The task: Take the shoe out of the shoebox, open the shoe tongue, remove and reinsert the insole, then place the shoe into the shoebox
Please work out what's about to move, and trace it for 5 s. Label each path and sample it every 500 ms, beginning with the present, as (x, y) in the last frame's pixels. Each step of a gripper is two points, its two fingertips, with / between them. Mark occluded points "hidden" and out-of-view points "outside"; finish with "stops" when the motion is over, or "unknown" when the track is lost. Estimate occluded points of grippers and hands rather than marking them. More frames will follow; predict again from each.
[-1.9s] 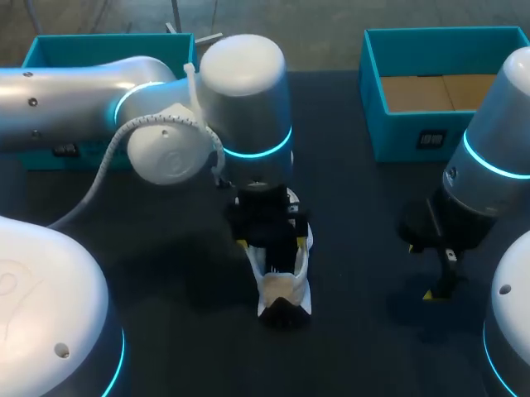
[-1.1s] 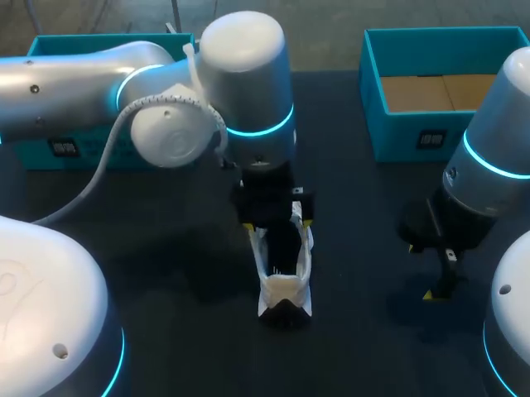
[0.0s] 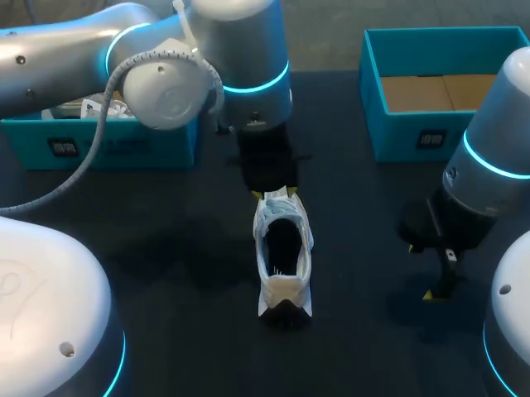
robot's left gripper: (287, 193)/(264, 195) (288, 192)/(269, 194) (287, 215)/(274, 215) (288, 225)/(271, 224) (292, 218)/(276, 218) (291, 237)/(279, 237) (280, 213)/(264, 215) (289, 203)/(239, 207) (289, 201)/(240, 215) (279, 196)/(241, 222) (289, 216)/(274, 252)

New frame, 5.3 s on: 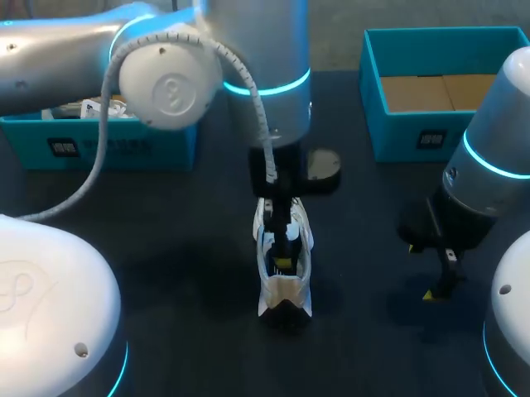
white sneaker: (283, 255) (283, 255) (283, 255) (283, 255) (283, 255) (283, 255) (280, 249) (281, 237) (282, 189) (259, 137) (223, 93)
robot's left gripper: (284, 225)/(285, 263) (275, 248)/(282, 287) (279, 253)/(285, 291) (290, 269)/(295, 306) (287, 280)/(292, 320) (285, 290)/(289, 324) (286, 298)/(289, 316) (289, 294)/(290, 301) (284, 244)/(285, 249) (260, 187)/(260, 192) (218, 134)/(219, 139)

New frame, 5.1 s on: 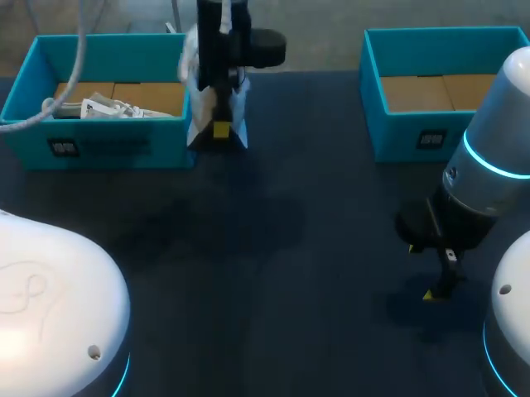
white sneaker: (215, 84) (218, 82) (204, 67) (155, 38) (94, 13) (78, 10) (62, 6) (53, 4) (55, 4) (61, 5) (73, 9)
robot's left gripper: (221, 129)/(221, 134) (224, 126)/(225, 131) (212, 113)/(213, 118) (141, 63)/(140, 67) (86, 28)/(85, 31) (88, 25)/(87, 28) (47, 2)/(45, 5) (41, 4)/(40, 7) (33, 11)/(30, 13) (24, 0)/(19, 2) (20, 3)/(13, 5)

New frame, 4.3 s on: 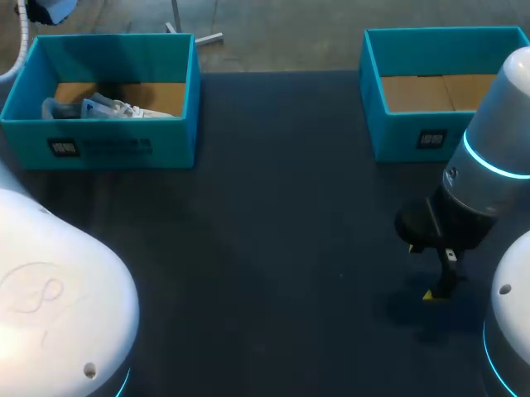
white sneaker: (56, 3) (68, 7) (80, 11) (88, 17) (88, 35) (89, 51) (90, 48) (93, 43) (97, 46) (100, 48) (107, 54)
robot's left gripper: outside outside/(21, 1) (19, 7)/(11, 8) (17, 12)/(9, 11) (20, 25)/(13, 23) (21, 49)/(14, 47) (23, 36)/(16, 35) (24, 32)/(17, 30) (25, 32)/(18, 30) (37, 40)/(30, 39) (46, 46)/(39, 44)

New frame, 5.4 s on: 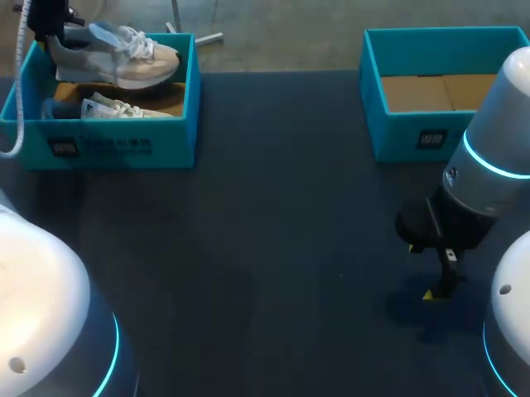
white sneaker: (113, 57) (118, 69) (120, 74) (120, 76) stops
robot's left gripper: (52, 50)/(46, 49) (57, 63)/(51, 62) (59, 69)/(53, 68) (60, 72)/(54, 71) (62, 76)/(56, 75) (65, 77)/(59, 76) (63, 79)/(57, 78) (68, 79)/(53, 77) (74, 70)/(49, 66) (68, 53)/(29, 49) (68, 54)/(28, 50)

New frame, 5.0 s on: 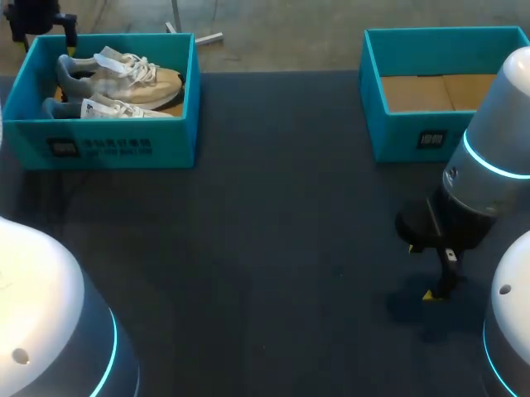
robot's left gripper: (68, 54)/(28, 50) (68, 54)/(28, 50) (61, 53)/(21, 52) (57, 65)/(17, 62) (51, 84)/(11, 82) (50, 86)/(10, 84) (51, 85)/(10, 83) (56, 94)/(19, 92) (64, 106)/(25, 102) (69, 114)/(33, 110) (68, 122)/(34, 119)

